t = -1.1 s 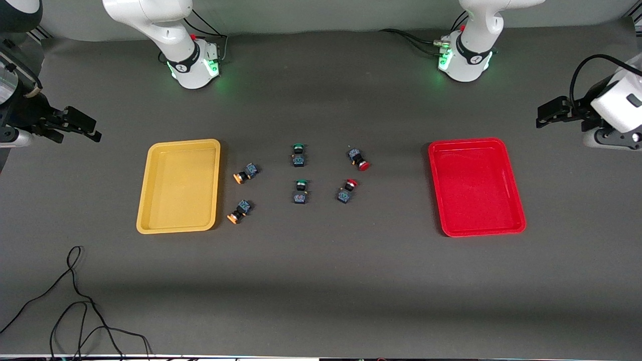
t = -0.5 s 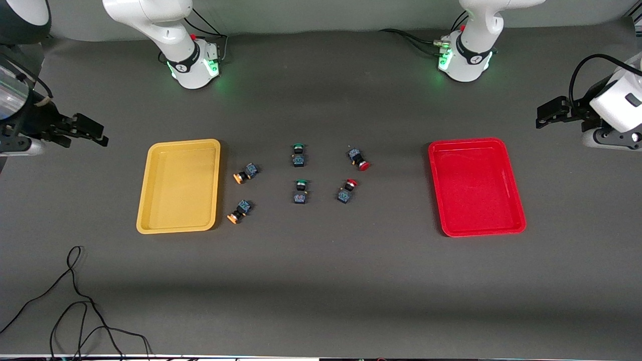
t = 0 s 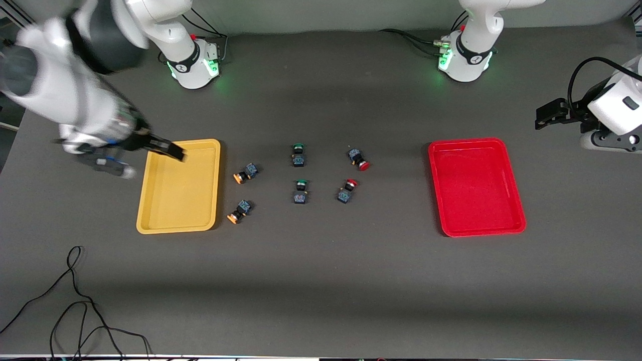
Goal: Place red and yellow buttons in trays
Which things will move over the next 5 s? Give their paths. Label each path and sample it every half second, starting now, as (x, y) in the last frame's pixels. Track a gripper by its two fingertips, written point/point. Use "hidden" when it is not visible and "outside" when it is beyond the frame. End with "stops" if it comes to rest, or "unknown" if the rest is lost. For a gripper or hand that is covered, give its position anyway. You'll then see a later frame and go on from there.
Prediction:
yellow push button: (246, 173) (246, 173) (246, 174) (246, 174) (221, 170) (185, 163) (175, 165) (180, 170) (181, 170) hidden hidden
red push button: (357, 158) (357, 158) (357, 158) (357, 158) hidden hidden hidden hidden hidden (436, 163) (447, 178)
robot's left gripper: (539, 126)/(581, 129) (504, 123)/(546, 126) (402, 104)/(440, 100) (353, 114)/(384, 102) (351, 139)/(376, 128) (349, 159)/(371, 148) (352, 163)/(367, 156) (358, 167)/(367, 162) (401, 164)/(413, 162) (452, 171)/(464, 171) (445, 184)/(456, 184)
robot's right gripper: (153, 148)/(181, 158) (218, 158)/(240, 172) (232, 168)/(250, 183) (237, 174)/(250, 184) (243, 175)/(250, 180) (185, 166)/(191, 171) (172, 168)/(178, 172) (171, 167)/(184, 176) (185, 185)/(204, 199) (232, 201)/(250, 217) (237, 209)/(248, 219)

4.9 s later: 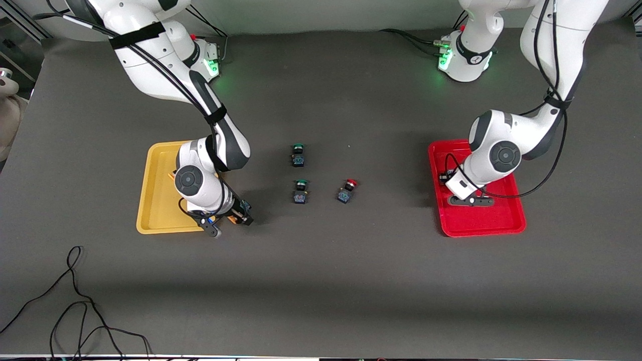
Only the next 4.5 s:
yellow push button: (239, 212) (234, 214) (188, 206) (187, 200) (192, 197) stops
red push button: (347, 191) (347, 191) (347, 191) (347, 191) hidden hidden hidden (466, 205) (493, 207) (491, 205)
robot's left gripper: (446, 184)/(456, 184) (448, 182)/(476, 182) (422, 184)/(453, 190) (358, 187)/(385, 198) (338, 184)/(362, 194) (345, 192)/(356, 195) (378, 199)/(391, 198) (474, 202)/(487, 198) (482, 204)/(494, 202) (486, 197)/(511, 192)
robot's right gripper: (235, 208)/(249, 220) (237, 212)/(246, 220) (184, 204)/(193, 212) (185, 196)/(194, 203) (180, 193)/(198, 206) (139, 188)/(164, 199) (85, 158)/(117, 163) (87, 142)/(120, 145) stops

